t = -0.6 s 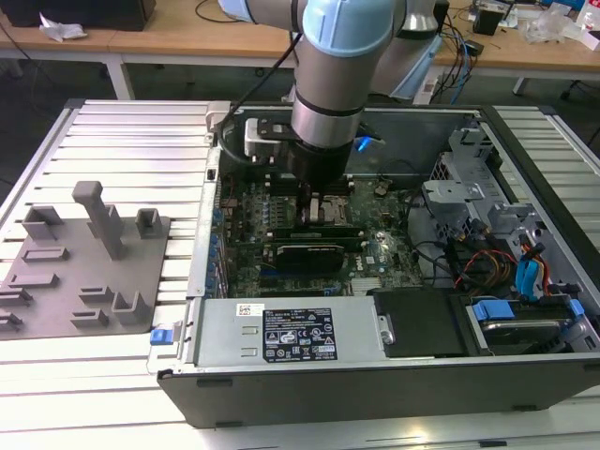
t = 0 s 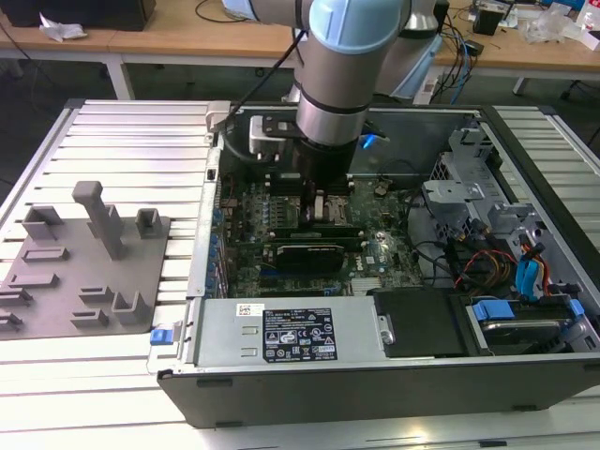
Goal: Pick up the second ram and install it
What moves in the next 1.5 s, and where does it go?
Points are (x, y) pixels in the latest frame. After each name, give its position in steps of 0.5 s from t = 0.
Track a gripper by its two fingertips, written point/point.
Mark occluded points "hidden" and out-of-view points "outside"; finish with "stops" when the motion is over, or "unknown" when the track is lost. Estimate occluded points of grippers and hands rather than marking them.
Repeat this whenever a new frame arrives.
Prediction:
black robot gripper: (305, 228)/(305, 223) (315, 225)/(315, 220) (321, 214)/(321, 209) (324, 196)/(324, 191)

